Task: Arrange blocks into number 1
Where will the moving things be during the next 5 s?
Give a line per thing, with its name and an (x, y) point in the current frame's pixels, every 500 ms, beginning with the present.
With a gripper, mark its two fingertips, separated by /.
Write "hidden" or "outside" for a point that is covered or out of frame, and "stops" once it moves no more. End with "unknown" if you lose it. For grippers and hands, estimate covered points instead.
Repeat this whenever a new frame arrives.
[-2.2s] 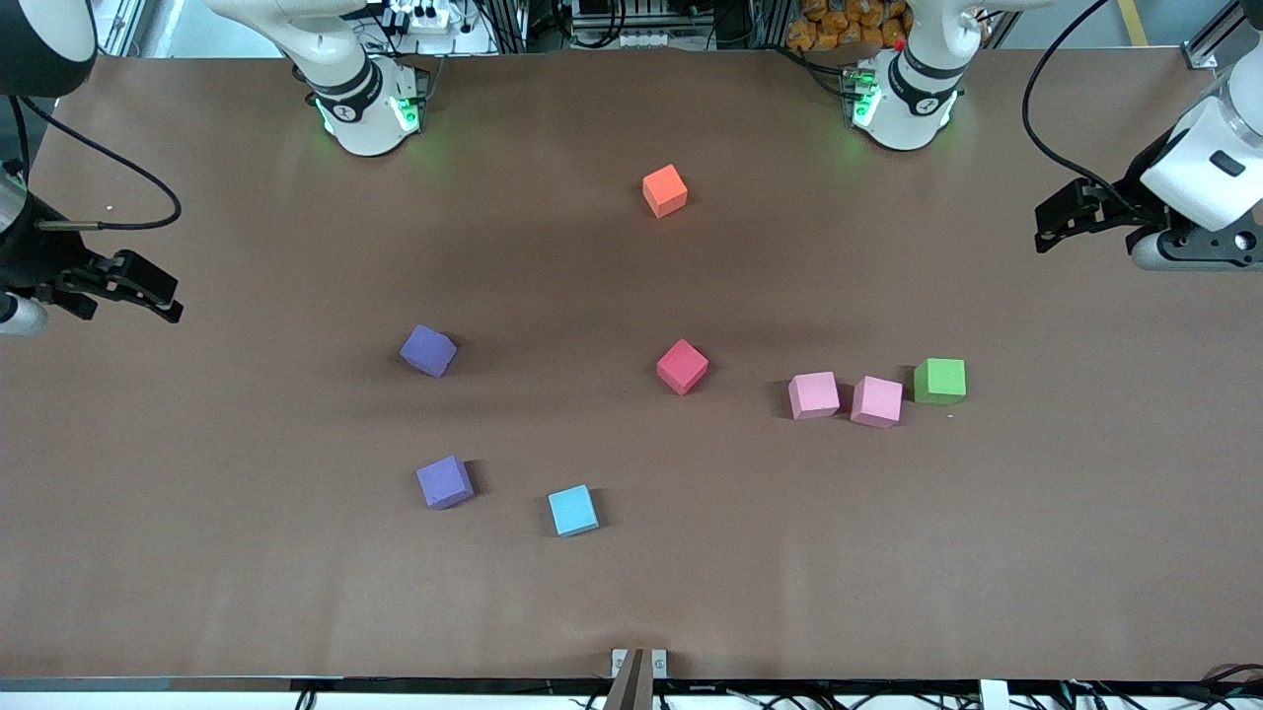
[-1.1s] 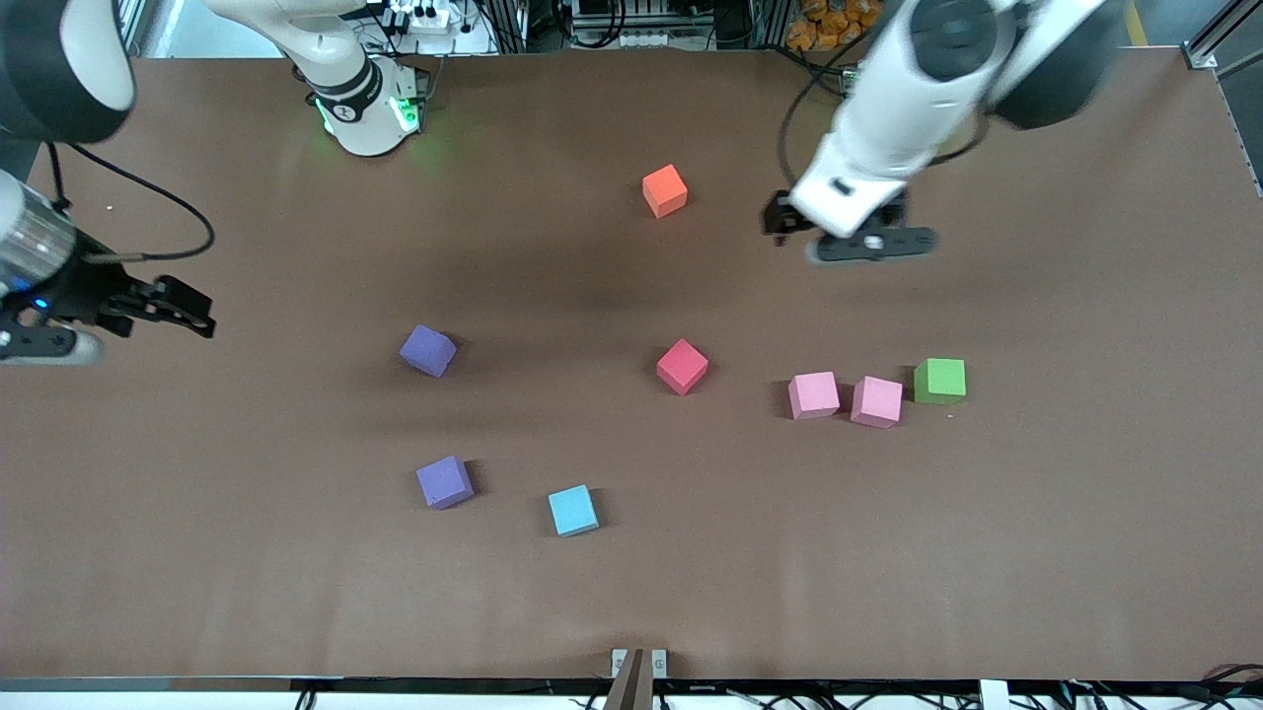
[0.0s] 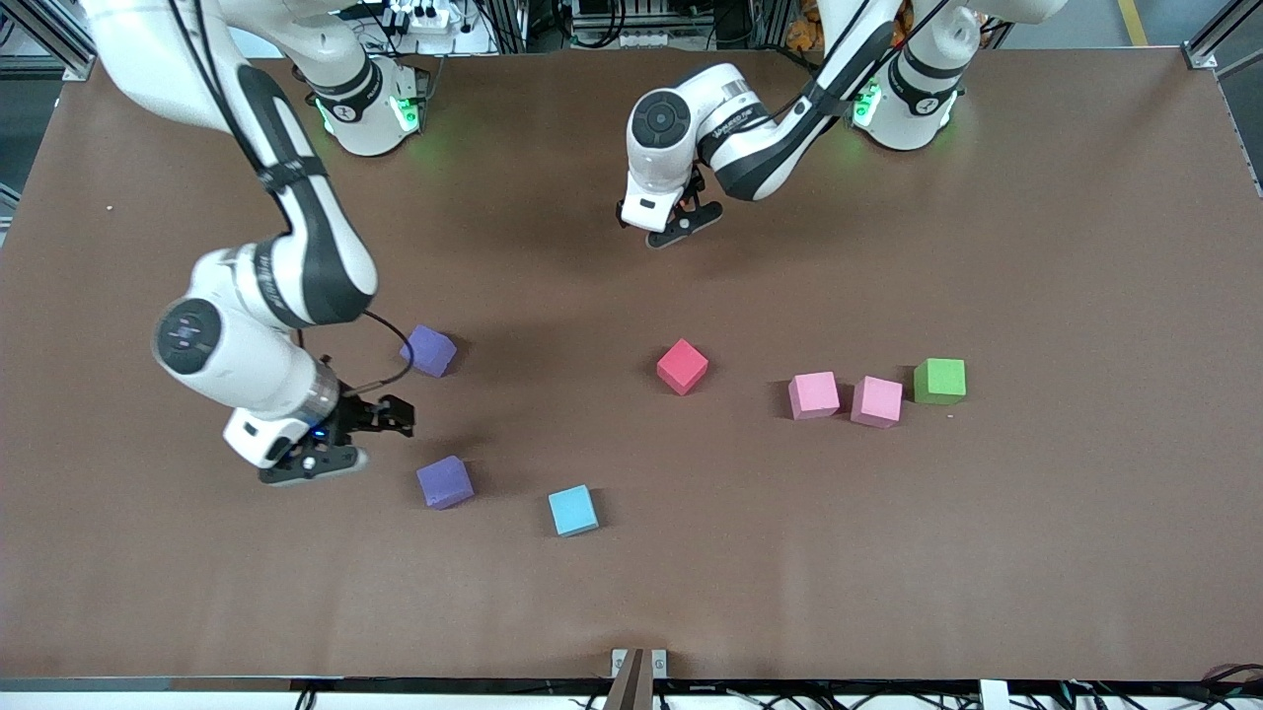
orange block: hidden hidden (665, 191) (659, 193) (650, 188) (640, 182) (638, 178) (638, 190) stops
purple block: (444, 481) (444, 481) (444, 481) (444, 481) (439, 478) (433, 476) (412, 422) (444, 355) (473, 315) (507, 294) (558, 273)
robot's left gripper: (637, 222)/(681, 200) (644, 216)/(684, 190) (643, 205)/(682, 180) (645, 204)/(673, 190) (639, 199)/(667, 192) (626, 179)/(653, 177) (623, 174)/(650, 172) (624, 192)/(652, 191) (607, 204)/(654, 200) (629, 252)/(679, 242) (690, 345)/(738, 323)
robot's right gripper: (353, 445)/(410, 433) (379, 476)/(435, 463) (410, 487)/(464, 473) (416, 492)/(468, 478) (413, 495)/(449, 487) (416, 483)/(451, 481) (392, 425)/(427, 425) (434, 347)/(468, 347) (450, 313)/(484, 313) (483, 290)/(518, 289) (536, 272)/(570, 270)

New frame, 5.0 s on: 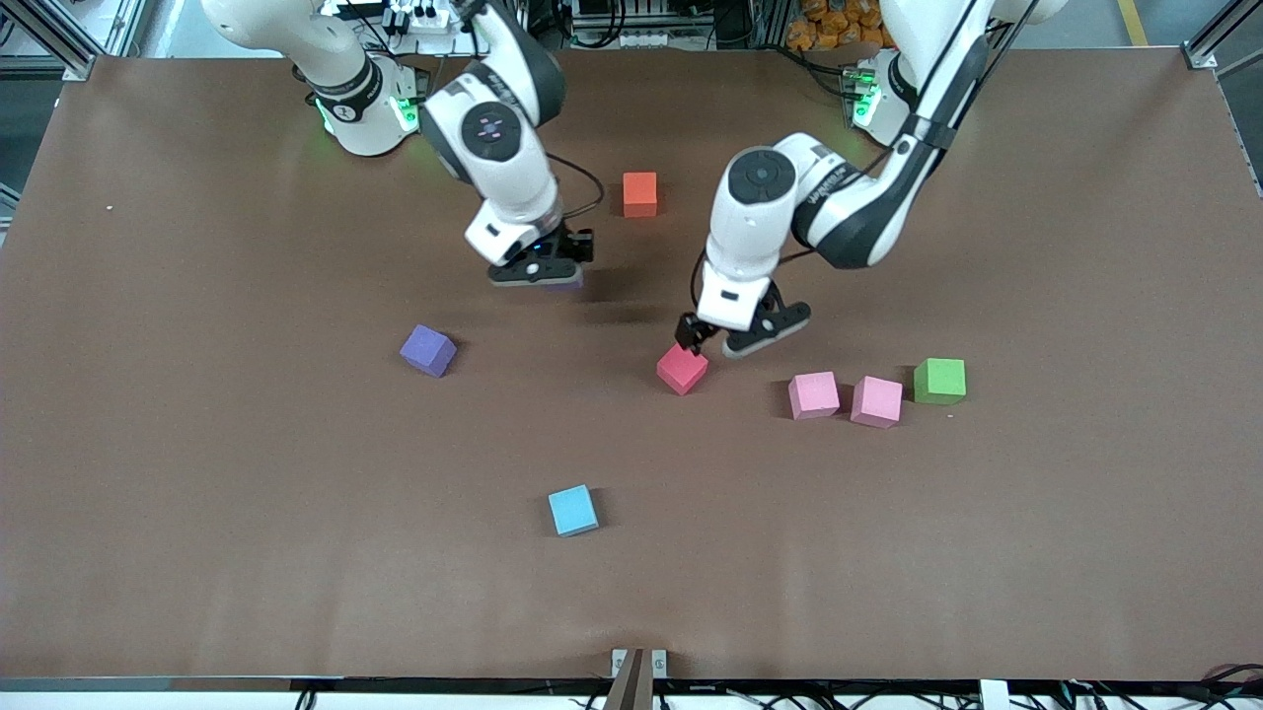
purple block: (560, 272) (618, 243) (640, 226) (643, 222) (643, 222) (643, 221) (643, 221) (643, 221) hidden (643, 221) (643, 221)
red block: (683, 367) (683, 367) (683, 367) (682, 367) (682, 368) (681, 369) hidden hidden hidden (643, 282) (642, 277)
robot's left gripper: (693, 350)/(741, 327) (695, 395)/(740, 365) (681, 382)/(722, 352) (676, 378)/(716, 347) (674, 385)/(714, 354) (670, 384)/(710, 353) (668, 374)/(694, 356) (633, 341)/(663, 329) (623, 308)/(652, 305) (621, 288)/(650, 287) (624, 276)/(653, 276)
robot's right gripper: (541, 271)/(575, 269) (608, 245)/(640, 244) (625, 223)/(656, 220) (628, 224)/(659, 222) (616, 229)/(665, 228) (545, 249)/(596, 253) (435, 304)/(481, 326) (373, 339)/(413, 367) (389, 347)/(431, 371) (396, 344)/(439, 364) (408, 349)/(444, 364)

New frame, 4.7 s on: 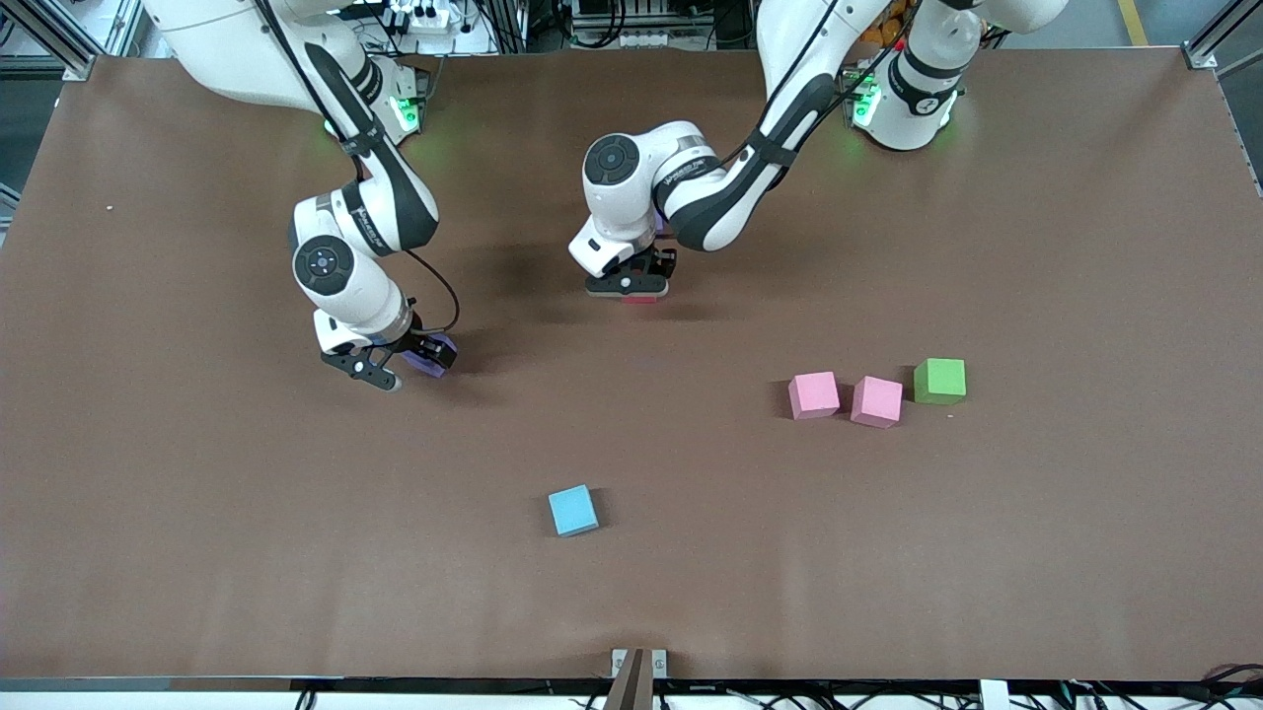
red block: (643, 282) (642, 272) (640, 265) (639, 261) (638, 256) (639, 254) hidden (637, 252) (637, 252) hidden (637, 250)
purple block: (428, 351) (430, 353) (441, 353) (460, 346) (472, 341) (476, 339) (491, 330) (557, 312) (616, 298) (639, 287) (638, 284)
robot's left gripper: (622, 282)/(651, 282) (625, 270)/(654, 270) (624, 262)/(653, 263) (624, 261)/(653, 261) (621, 254)/(650, 253) (615, 255)/(662, 254) (601, 283)/(653, 279) (693, 347)/(750, 334) (796, 392)/(853, 386) stops
robot's right gripper: (402, 344)/(443, 363) (414, 352)/(440, 364) (422, 355)/(451, 365) (447, 342)/(477, 349) (455, 338)/(486, 345) (454, 338)/(484, 344) (466, 331)/(497, 336) (536, 311)/(568, 309) (607, 302)/(638, 301) (624, 287)/(655, 285) (611, 290)/(661, 289)

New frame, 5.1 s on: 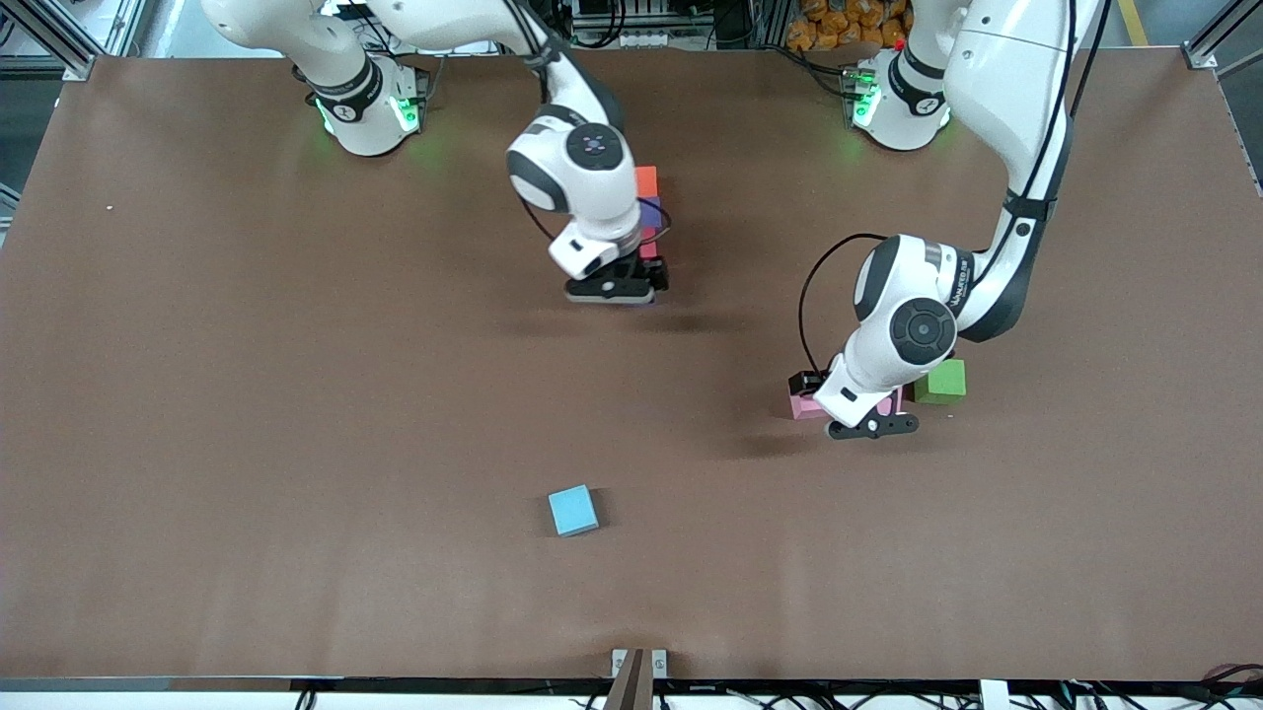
pink block: (813, 394) (813, 394) (813, 394) (787, 385) (750, 372) (730, 365) hidden hidden hidden hidden hidden
robot's left gripper: (802, 393)/(855, 387) (801, 398)/(852, 388) (791, 401)/(842, 391) (791, 402)/(825, 395) (734, 380)/(769, 379) (669, 348)/(704, 350) (629, 322)/(663, 324) (624, 317)/(657, 319) (622, 315)/(654, 316) (617, 315)/(655, 314) (616, 335)/(669, 331)
robot's right gripper: (599, 298)/(650, 298) (472, 325)/(530, 334) (301, 327)/(370, 336) (199, 313)/(277, 321) (118, 308)/(201, 308) (102, 312)/(186, 307) (90, 311)/(174, 308) stops

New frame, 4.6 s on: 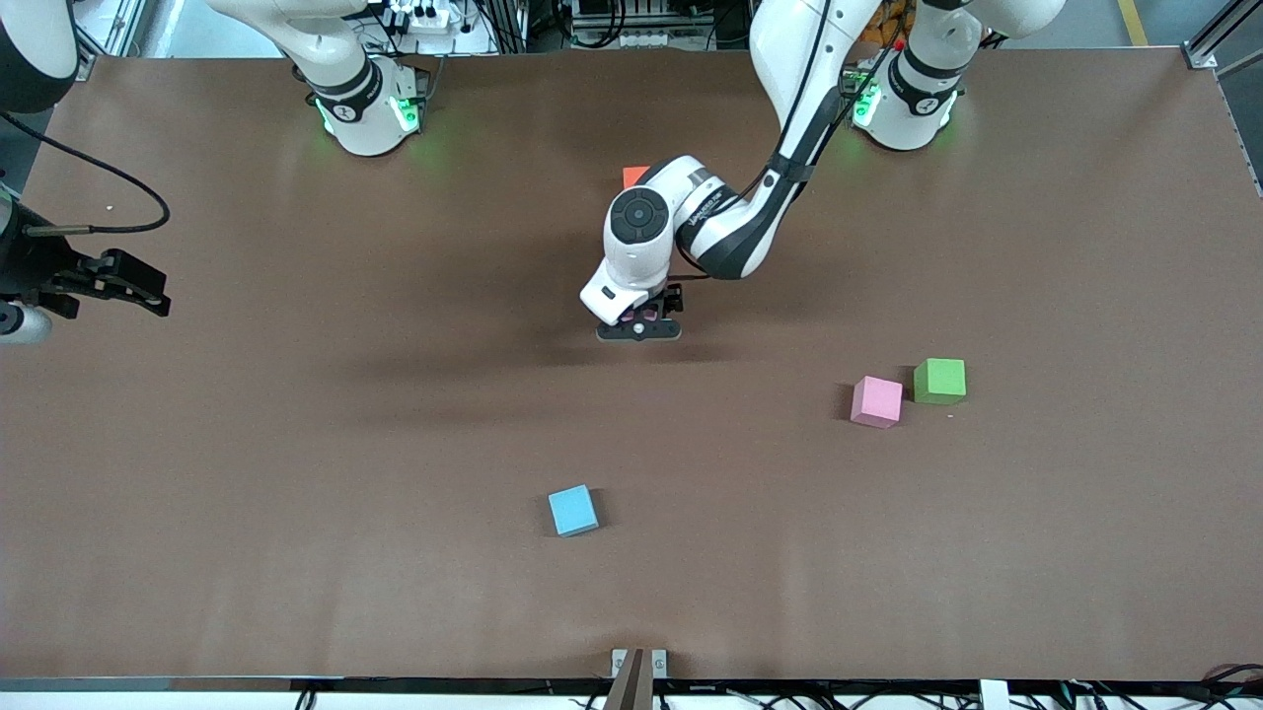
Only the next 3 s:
robot's left gripper: (610, 315)/(658, 313) (631, 348)/(686, 341) (783, 378)/(844, 360) (961, 346)/(1028, 330) (1032, 290)/(1106, 272) (1042, 263)/(1124, 253) (1055, 257)/(1141, 249)

